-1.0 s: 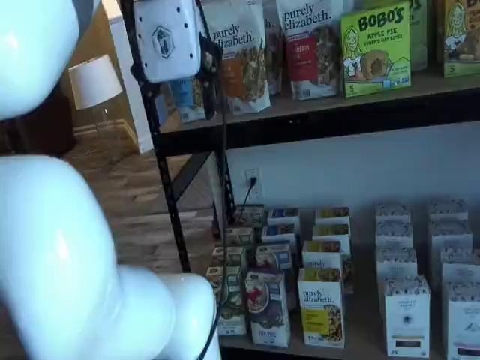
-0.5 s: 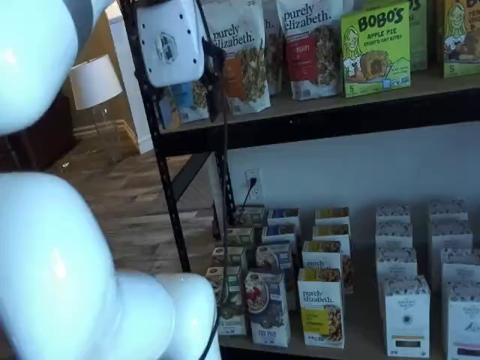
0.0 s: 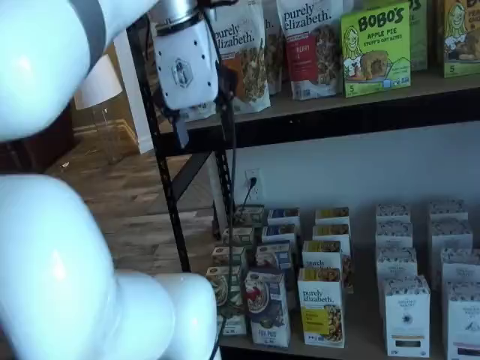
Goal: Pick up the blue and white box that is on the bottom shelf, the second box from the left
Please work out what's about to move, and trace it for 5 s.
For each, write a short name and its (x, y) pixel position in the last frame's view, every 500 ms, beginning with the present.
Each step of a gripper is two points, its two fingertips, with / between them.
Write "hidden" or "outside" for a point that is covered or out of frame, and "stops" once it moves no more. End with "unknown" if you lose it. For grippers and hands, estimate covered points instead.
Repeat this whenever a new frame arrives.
gripper: (185, 140)/(226, 133) (195, 165)/(233, 159) (203, 183)/(239, 180) (203, 203)/(238, 202) (208, 223)/(241, 223) (218, 245)/(250, 245) (223, 258)/(254, 258) (224, 268)/(254, 269) (227, 268)/(256, 269) (231, 272)/(260, 272) (236, 275)/(264, 275)

